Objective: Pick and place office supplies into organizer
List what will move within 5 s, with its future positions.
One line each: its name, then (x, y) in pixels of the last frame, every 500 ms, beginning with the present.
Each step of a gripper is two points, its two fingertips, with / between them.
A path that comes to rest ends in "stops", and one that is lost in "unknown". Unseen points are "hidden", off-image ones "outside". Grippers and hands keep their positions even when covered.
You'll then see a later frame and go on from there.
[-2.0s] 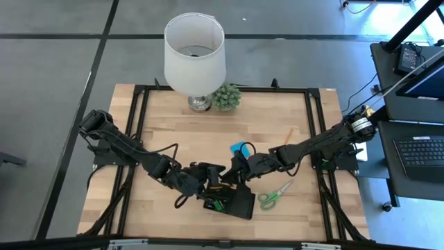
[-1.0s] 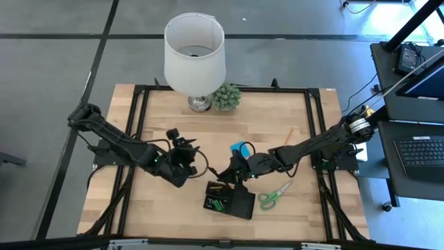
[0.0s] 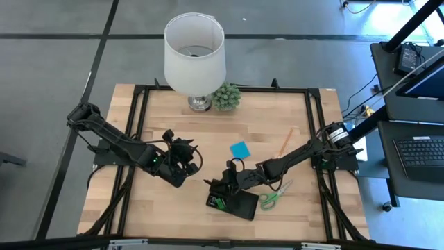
robot's left gripper: (194, 140)/(198, 145) (194, 140)/(198, 145) (195, 141)/(198, 145) (197, 137)/(201, 141) (215, 135)/(218, 139) (229, 135)/(231, 139) (234, 140)/(235, 144) (233, 141)/(235, 145) stops
robot's right gripper: (214, 190)/(214, 188) (214, 193)/(214, 188) (234, 175)/(234, 169) (256, 167)/(255, 162) (251, 166)/(250, 161) (249, 161)/(249, 157) stops

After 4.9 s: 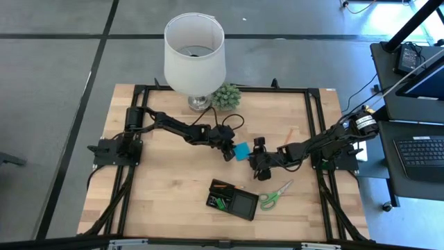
blue sticky note pad: (241, 151) (241, 151) (241, 151) (242, 151) (245, 148) (250, 150) (255, 177) (253, 196) (246, 198) (244, 196) (241, 196)
robot's left gripper: (233, 145)/(235, 149) (233, 145)/(235, 149) (233, 146)/(235, 149) (233, 146)/(235, 149) (234, 135)/(236, 139) (221, 129)/(223, 133) (212, 138)/(213, 143) (212, 143)/(214, 147) stops
robot's right gripper: (248, 160)/(248, 155) (244, 160)/(243, 155) (243, 158)/(243, 156) (243, 159)/(243, 158) (244, 158)/(244, 157) (253, 151)/(253, 151) (261, 182)/(261, 182) (256, 204)/(256, 204) (249, 199)/(249, 199) (248, 197)/(248, 197) (247, 188)/(247, 188)

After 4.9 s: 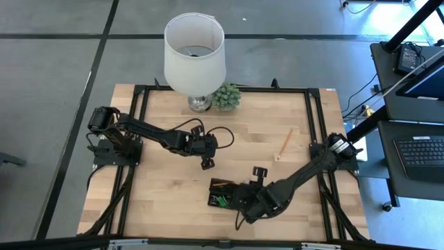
robot's right gripper: (248, 188)/(248, 188) (245, 192)/(245, 192) (244, 198)/(244, 198) (243, 202)/(244, 202) (243, 204)/(243, 200) (256, 196)/(256, 193) (281, 166)/(282, 166) (284, 158)/(288, 157) (272, 158)/(281, 157) stops

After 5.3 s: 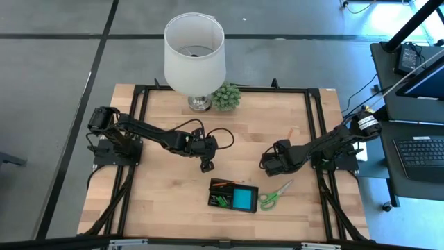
orange pencil: (285, 144) (285, 144) (275, 140) (263, 146) (252, 153) (246, 156) stops
robot's left gripper: (213, 148)/(214, 153) (213, 148)/(214, 153) (213, 148)/(214, 153) (213, 148)/(214, 153) (218, 145)/(218, 151) (227, 148)/(227, 153) (228, 151)/(228, 155) (226, 155)/(226, 156) stops
robot's right gripper: (276, 158)/(283, 157) (278, 158)/(282, 157) (279, 158)/(281, 158) (277, 159)/(278, 158) (269, 162)/(269, 161) (265, 163)/(265, 162) (262, 163)/(262, 162) (262, 163)/(262, 161) (260, 165)/(262, 157) (261, 168)/(264, 159) (263, 176)/(263, 167)

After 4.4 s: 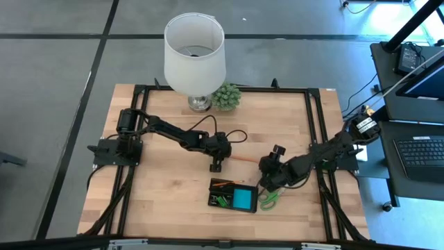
robot's left gripper: (226, 158)/(226, 158) (226, 158)/(226, 158) (226, 158)/(226, 158) (226, 158)/(226, 158) (226, 158)/(226, 158) (226, 158)/(226, 158) (226, 158)/(226, 158) (226, 158)/(226, 158) (227, 156)/(227, 156) (225, 151)/(225, 155) (207, 138)/(208, 144)
robot's right gripper: (261, 166)/(264, 158) (265, 173)/(267, 164) (262, 176)/(262, 167) (265, 165)/(266, 156) (264, 165)/(265, 157) (263, 163)/(264, 155) (261, 164)/(263, 155) (261, 164)/(262, 158) (261, 162)/(262, 161) (260, 163)/(260, 162) (261, 158)/(261, 157)

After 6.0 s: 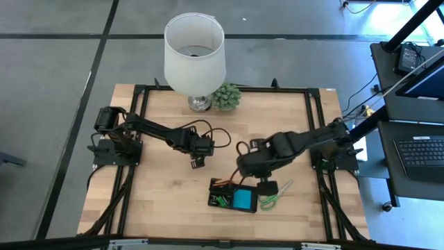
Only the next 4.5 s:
robot's right gripper: (256, 172)/(256, 171) (250, 177)/(250, 176) (247, 179)/(247, 178) (249, 181)/(248, 176) (263, 171)/(263, 165) (271, 194)/(270, 187) (277, 201)/(276, 196) (280, 198)/(278, 193) (281, 201)/(277, 190) (279, 201)/(273, 190)

